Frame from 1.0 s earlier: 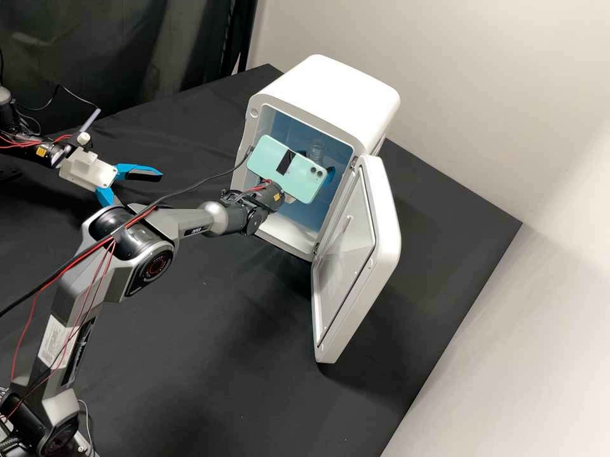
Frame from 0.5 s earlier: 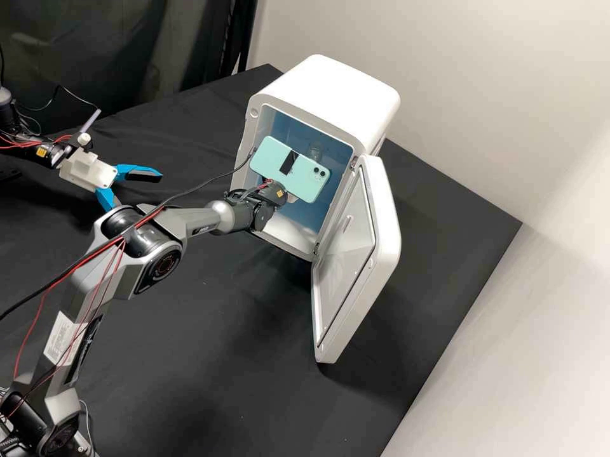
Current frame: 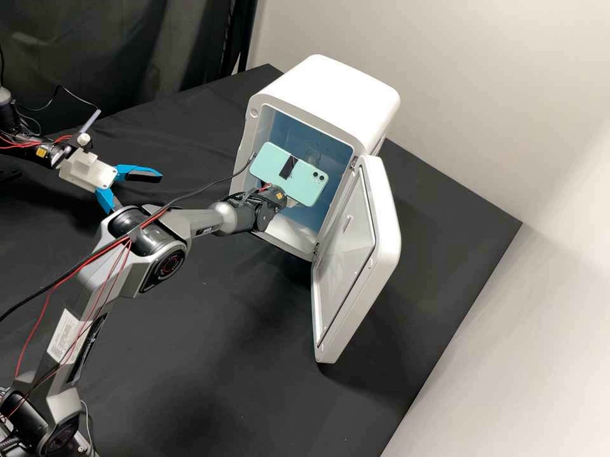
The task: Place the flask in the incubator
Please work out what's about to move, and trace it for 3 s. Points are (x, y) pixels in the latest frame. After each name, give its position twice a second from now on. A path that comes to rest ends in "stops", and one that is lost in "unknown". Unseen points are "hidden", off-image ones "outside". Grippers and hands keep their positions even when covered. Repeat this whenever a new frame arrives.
clear glass flask: (306, 183) (304, 185) (302, 188) (298, 198) (296, 208) stops
robot's right gripper: (318, 179) (311, 183) (310, 193) (311, 192) (312, 192) (313, 186) (301, 192)

